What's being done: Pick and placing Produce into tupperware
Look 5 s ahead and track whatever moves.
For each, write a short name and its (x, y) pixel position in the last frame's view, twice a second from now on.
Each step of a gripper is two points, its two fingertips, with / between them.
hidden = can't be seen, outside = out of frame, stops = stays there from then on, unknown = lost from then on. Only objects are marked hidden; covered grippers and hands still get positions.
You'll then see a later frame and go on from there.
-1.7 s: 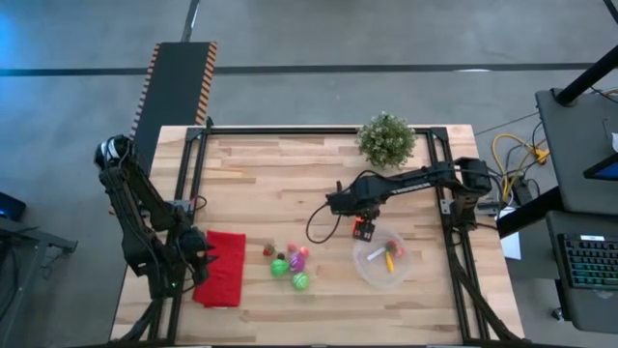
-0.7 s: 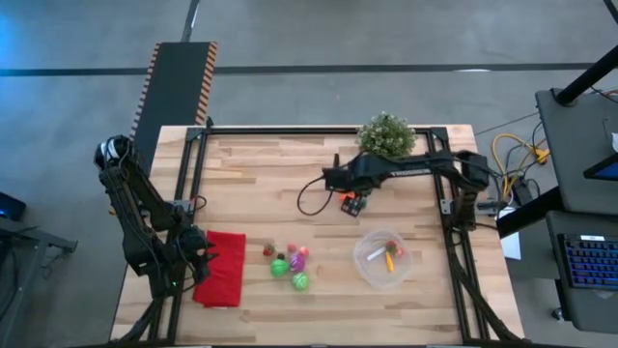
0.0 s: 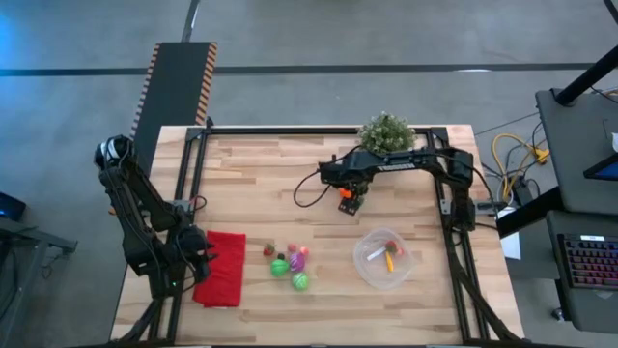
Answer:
orange toy carrot: (351, 194) (355, 197) (357, 196) (356, 192) (367, 216) (380, 257) (380, 269) (374, 270) stops
robot's right gripper: (353, 203)/(360, 187) (351, 204)/(358, 189) (357, 203)/(364, 189) (360, 198)/(363, 193) (365, 212)/(369, 207) (379, 259)/(386, 253) (373, 264)/(380, 257) (356, 253)/(366, 244) (313, 256)/(321, 244) (305, 253)/(307, 238) (311, 256)/(309, 239)

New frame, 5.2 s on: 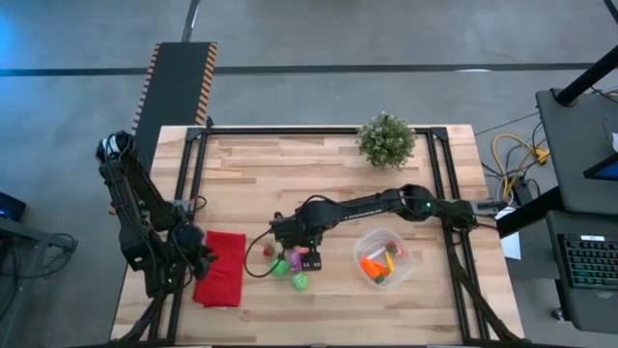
small pink toy fruit: (304, 251) (303, 251) (301, 250) (301, 250) (300, 248) hidden hidden hidden hidden (371, 256) (371, 257)
robot's right gripper: (308, 258)/(307, 241) (306, 258)/(306, 242) (304, 256)/(306, 243) (304, 255)/(305, 244) (302, 252)/(303, 247) (324, 234)/(326, 229) (375, 240)/(378, 235) (372, 252)/(375, 248) (372, 256)/(380, 249) (347, 256)/(355, 242) (317, 281)/(322, 262)

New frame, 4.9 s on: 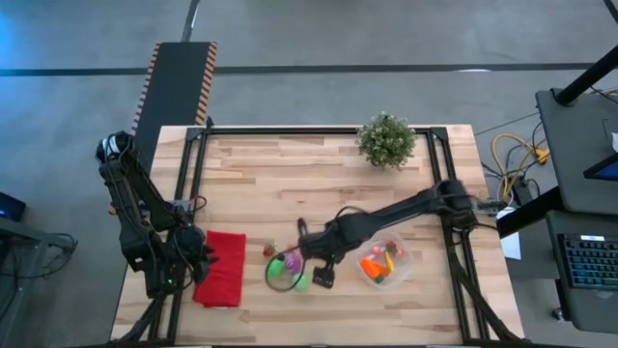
robot's right gripper: (320, 275)/(325, 257) (295, 285)/(305, 265) (296, 284)/(312, 267) (304, 285)/(320, 269) (302, 285)/(316, 270) (304, 284)/(317, 269) (304, 284)/(316, 270) (305, 284)/(314, 273) (332, 265)/(343, 254) (366, 258)/(379, 249) (376, 250)/(390, 244)

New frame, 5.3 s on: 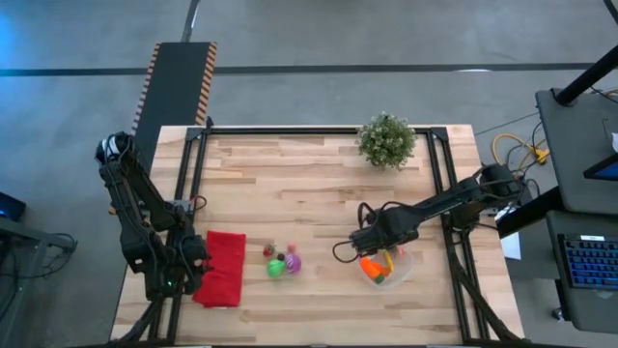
purple toy onion: (294, 263) hidden hidden hidden hidden (295, 264) (295, 264) (295, 263) hidden (380, 259) (382, 259)
robot's right gripper: (374, 247)/(388, 242) (364, 246)/(382, 240) (321, 248)/(339, 239) (286, 266)/(303, 255) (288, 266)/(304, 256) (287, 269)/(303, 260) (283, 270)/(297, 263) (285, 270)/(297, 263) (304, 255)/(317, 247) (354, 253)/(368, 247) (378, 259)/(392, 254)

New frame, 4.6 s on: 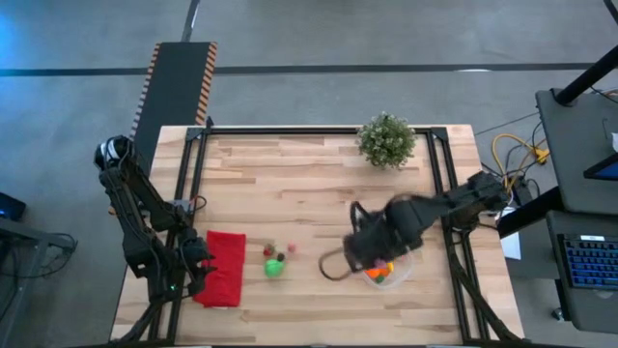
robot's right gripper: (367, 261)/(381, 256) (382, 257)/(395, 253) (381, 259)/(394, 256) (366, 259)/(383, 255) (308, 250)/(323, 240) (292, 252)/(303, 240) (289, 252)/(298, 240) (290, 250)/(298, 239) (289, 250)/(295, 242) (294, 247)/(297, 243) (333, 246)/(338, 241)

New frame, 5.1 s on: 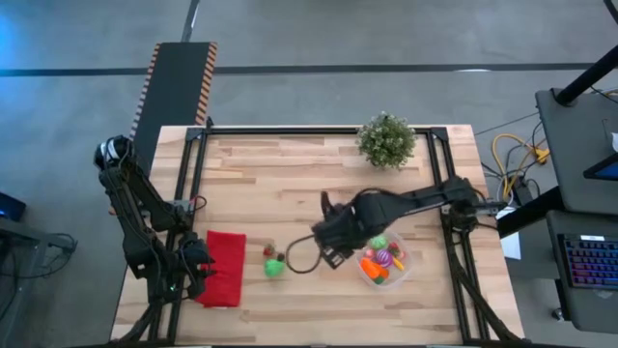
robot's left gripper: (215, 265)/(217, 273) (215, 265)/(217, 273) (215, 265)/(217, 273) (215, 265)/(217, 273) (215, 265)/(217, 273) (215, 268)/(217, 276) (214, 268)/(216, 276) (219, 268)/(221, 276) (253, 248)/(254, 257) (263, 245)/(263, 254) (269, 245)/(270, 254)
robot's right gripper: (342, 247)/(348, 242) (359, 259)/(364, 255) (361, 256)/(367, 253) (352, 250)/(363, 245) (313, 242)/(325, 235) (272, 251)/(282, 242) (266, 253)/(274, 243) (264, 246)/(273, 236) (324, 232)/(336, 223) (344, 244)/(358, 236) (361, 244)/(375, 237)

